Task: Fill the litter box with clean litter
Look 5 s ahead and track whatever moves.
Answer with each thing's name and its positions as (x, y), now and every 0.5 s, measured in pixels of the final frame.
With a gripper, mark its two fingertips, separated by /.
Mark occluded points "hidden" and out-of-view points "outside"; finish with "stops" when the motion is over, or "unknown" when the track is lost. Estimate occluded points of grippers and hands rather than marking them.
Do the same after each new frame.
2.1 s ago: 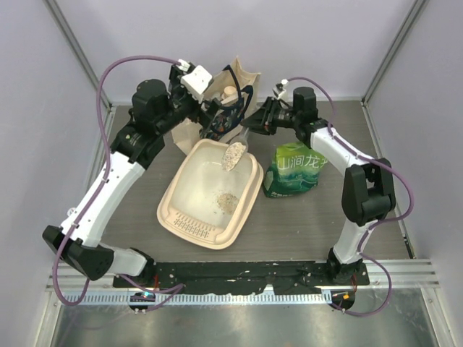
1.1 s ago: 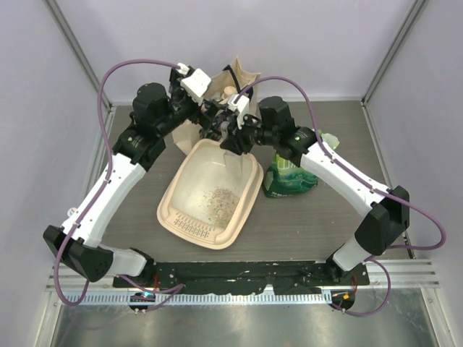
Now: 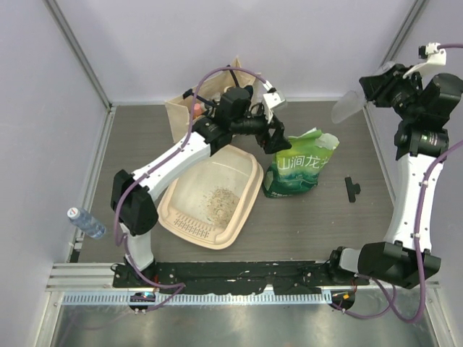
clear plastic scoop: (357, 98) (343, 123) (334, 134) (325, 142) hidden hidden hidden hidden (330, 147) (335, 143) (341, 133)
robot's left gripper: (284, 128)/(292, 146) (292, 136)/(296, 146) (294, 141)/(294, 141) (294, 141)/(294, 141) (293, 143)/(293, 143) (292, 145)/(292, 145) (292, 144)/(292, 144) (294, 141)/(294, 141) (294, 141)/(294, 141) stops
robot's right gripper: (362, 80)/(369, 80) (350, 104)/(356, 104) (335, 114)/(340, 113) (312, 139)/(317, 138) (309, 147)/(314, 145) (303, 151)/(307, 151) (313, 149)/(315, 152) (333, 140)/(333, 144) (343, 135)/(342, 139) (352, 128)/(351, 133) (358, 127)/(356, 132)

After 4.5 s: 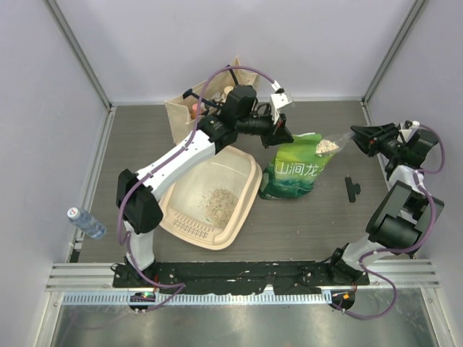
clear plastic scoop: (335, 143) (342, 131) (348, 120) (343, 107) (296, 103) (240, 140) (223, 153) (220, 150) (239, 128) (268, 96) (275, 94)
robot's left gripper: (293, 139)/(293, 139) (291, 139)/(291, 139) (289, 137)/(289, 139) (274, 110)/(284, 134) (235, 85)/(255, 111) (193, 87)/(218, 110) (172, 126)/(194, 146) (167, 131)/(189, 149) (173, 155)/(189, 171) (179, 171)/(180, 172) (173, 176)/(173, 176)
robot's right gripper: (352, 128)/(351, 133) (358, 127)/(356, 132) (367, 113)/(364, 118) (369, 89)/(367, 94) (307, 76)/(307, 80) (241, 113)/(243, 116) (212, 139)/(215, 138) (205, 132)/(209, 128) (240, 95)/(245, 90) (266, 78)/(272, 74) (270, 82)/(276, 78)

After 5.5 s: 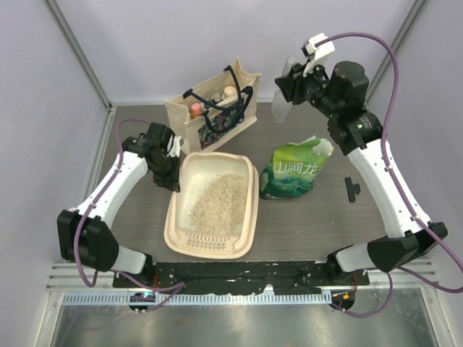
clear plastic scoop: (284, 93) (339, 83) (375, 144) (347, 176) (338, 185) (334, 183) (340, 182) (344, 181) stops
beige litter box: (212, 205) (218, 190) stops
robot's left gripper: (177, 189)/(178, 189) (175, 182)/(191, 181) (174, 176)/(189, 179) (191, 150)/(205, 155) (204, 145)/(217, 153) (256, 145)/(263, 163) (277, 141)/(284, 159) (282, 138)/(288, 153) (283, 140)/(288, 154) (283, 148)/(285, 155) (284, 152)/(284, 152)
robot's right gripper: (279, 79)/(286, 76) (340, 64)/(348, 63) (377, 123)/(383, 124) (343, 162)/(347, 164) (336, 168)/(343, 172) (340, 153)/(352, 159) (338, 126)/(347, 131) (324, 134)/(332, 141) (315, 141)/(319, 152) (309, 135)/(309, 147) (343, 127)/(343, 135)

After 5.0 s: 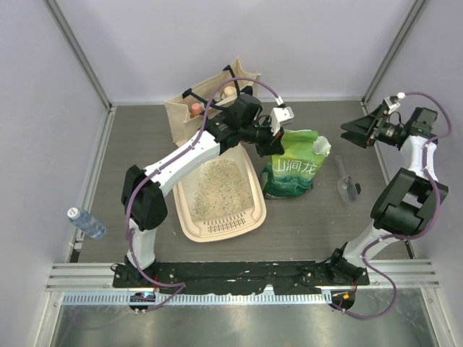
robot's left gripper: (284, 152)/(284, 152) (281, 150)/(281, 151) (278, 147)/(280, 153) (277, 143)/(280, 155) (274, 151)/(278, 164) (283, 148)/(287, 165) (301, 146)/(302, 166) (299, 129)/(302, 156) (303, 145)/(309, 166) (299, 151)/(300, 155) (279, 133)/(288, 154)
robot's right gripper: (342, 126)/(341, 135) (334, 162)/(342, 157) (316, 164)/(322, 156) (326, 146)/(332, 140) (310, 155)/(312, 148) (306, 152)/(306, 148) stops

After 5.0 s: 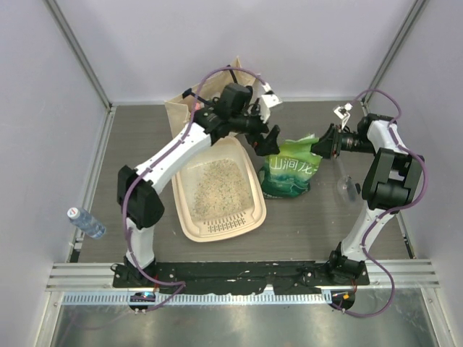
green litter bag: (289, 167) (290, 167) (291, 167) (291, 166) (290, 165) (289, 163) (288, 163) (287, 162) (285, 162) stops
robot's left gripper: (271, 133)/(281, 153) (283, 146)/(292, 160) (285, 154)/(287, 156) (272, 141)/(280, 161) (286, 148)/(289, 156) (286, 152)/(286, 152) (284, 152)/(284, 152) (283, 153)/(283, 153) (278, 149)/(278, 149) stops
robot's right gripper: (305, 153)/(306, 149) (305, 155)/(305, 153) (305, 156)/(305, 154) (306, 155)/(306, 153) (306, 155)/(307, 153) (307, 153)/(308, 149) (328, 149)/(333, 144) (320, 162)/(323, 153) (312, 174)/(315, 162) (303, 166)/(305, 155) (299, 162)/(299, 155)

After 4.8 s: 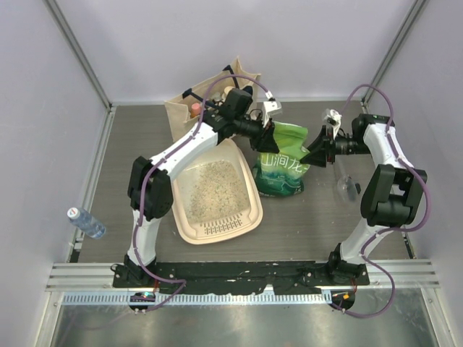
green litter bag: (281, 160) (281, 160) (281, 163) (281, 166) (281, 166) (281, 166) (281, 166) (281, 166) (283, 168) stops
robot's left gripper: (278, 148)/(279, 151) (275, 145)/(278, 158) (288, 127)/(292, 147) (287, 142)/(290, 166) (293, 134)/(299, 154) (298, 143)/(299, 148) (298, 145)/(298, 145) (298, 142)/(301, 154) (302, 154)/(302, 154) stops
robot's right gripper: (300, 161)/(301, 154) (298, 160)/(299, 158) (296, 157)/(296, 156) (295, 156)/(295, 155) (295, 156)/(295, 155) (295, 156)/(295, 155) (295, 154)/(295, 152) (294, 153)/(294, 152) (299, 158)/(300, 150) (315, 159)/(320, 144) (306, 165)/(309, 146)

